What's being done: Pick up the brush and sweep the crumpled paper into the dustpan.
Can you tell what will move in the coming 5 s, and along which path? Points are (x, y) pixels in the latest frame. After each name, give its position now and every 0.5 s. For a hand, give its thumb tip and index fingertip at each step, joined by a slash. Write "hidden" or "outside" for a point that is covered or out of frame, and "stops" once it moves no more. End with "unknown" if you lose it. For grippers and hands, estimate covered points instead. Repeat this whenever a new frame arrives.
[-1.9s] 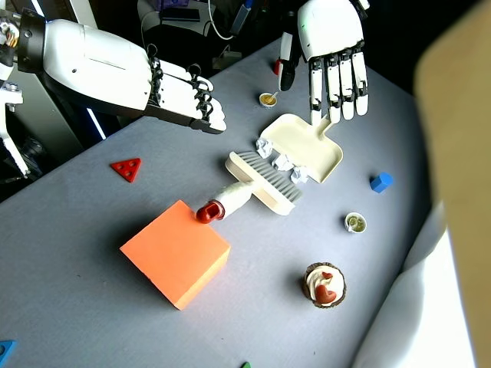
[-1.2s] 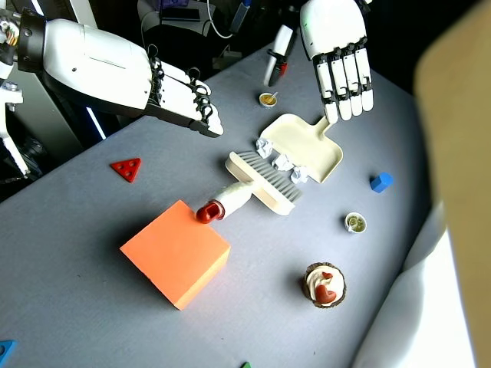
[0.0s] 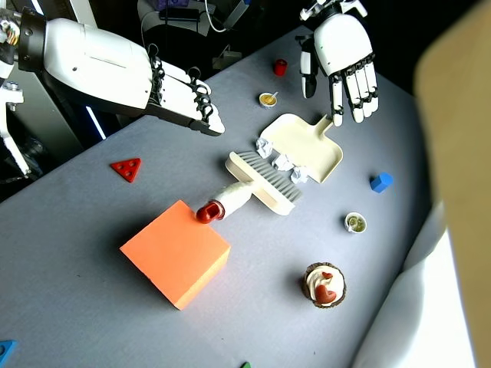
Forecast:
cream dustpan: (302, 147) (302, 147) (302, 147) (298, 143) (294, 140) (290, 136) (302, 144) (305, 149) (302, 151) stops
left robot hand: (138, 111)/(220, 132) (138, 111)/(219, 133) (138, 111)/(219, 134) (143, 98)/(227, 115) (148, 85)/(236, 96) (153, 72)/(244, 77) (171, 111)/(250, 86) (163, 138)/(219, 130) (182, 144)/(235, 137) (200, 155)/(250, 152) (207, 174)/(256, 180)
right robot hand: (308, 96)/(338, 125) (305, 106)/(338, 133) (302, 113)/(331, 137) (304, 113)/(329, 134) (306, 113)/(327, 131) (308, 113)/(325, 127) (322, 118)/(340, 132) (326, 122)/(344, 136) (324, 123)/(341, 137) stops

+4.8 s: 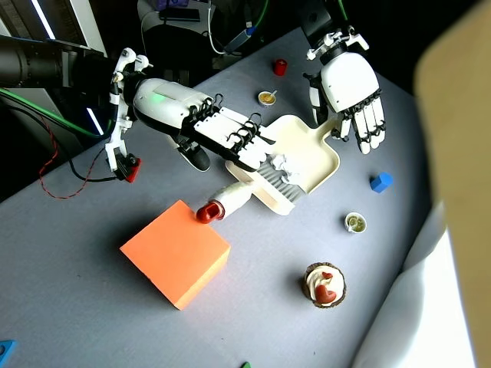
cream brush with red handle tip: (252, 186) (252, 186) (252, 186) (252, 186) (252, 186) (248, 182) (243, 176) (256, 151) (270, 128) (262, 142) (267, 138)
crumpled white paper ball: (292, 177) (292, 177) (292, 178) (292, 178) (292, 178) (291, 173) (288, 167) (287, 167) (288, 169) hidden hidden
left robot hand: (205, 167)/(255, 169) (209, 184)/(259, 197) (213, 201)/(262, 226) (219, 204)/(268, 232) (222, 205)/(264, 237) (221, 207)/(243, 234) (217, 209)/(216, 225) (239, 194)/(227, 187) (267, 176)/(252, 147) (266, 174)/(254, 146) (274, 166)/(261, 138)

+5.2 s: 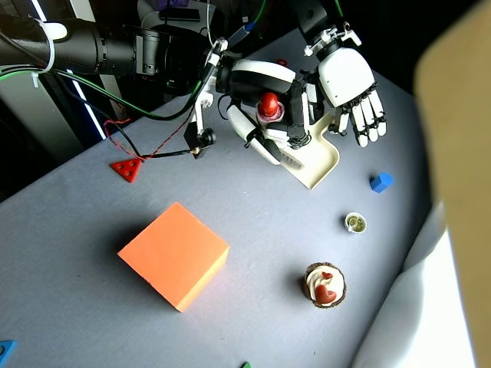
cream brush with red handle tip: (272, 133) (269, 130) (265, 143) (271, 134) (280, 130) (283, 127) (280, 130) (279, 146) (251, 165) (238, 168) (227, 161)
crumpled white paper ball: hidden hidden hidden hidden hidden hidden hidden hidden (300, 152) (299, 169) (299, 169)
left robot hand: (278, 161)/(266, 135) (271, 164)/(255, 136) (270, 178)/(257, 148) (284, 158)/(275, 131) (290, 153)/(278, 128) (289, 152)/(277, 129) (284, 163)/(269, 138) (277, 192)/(257, 168) (239, 210)/(219, 198) (228, 207)/(220, 199) (214, 183)/(250, 183)
right robot hand: (318, 120)/(337, 131) (318, 120)/(337, 131) (317, 120)/(336, 131) (318, 120)/(337, 131) (318, 120)/(337, 131) (318, 120)/(337, 131) (318, 120)/(337, 131) (318, 120)/(337, 131) (315, 122)/(338, 136) (312, 123)/(342, 145) (318, 118)/(351, 141)

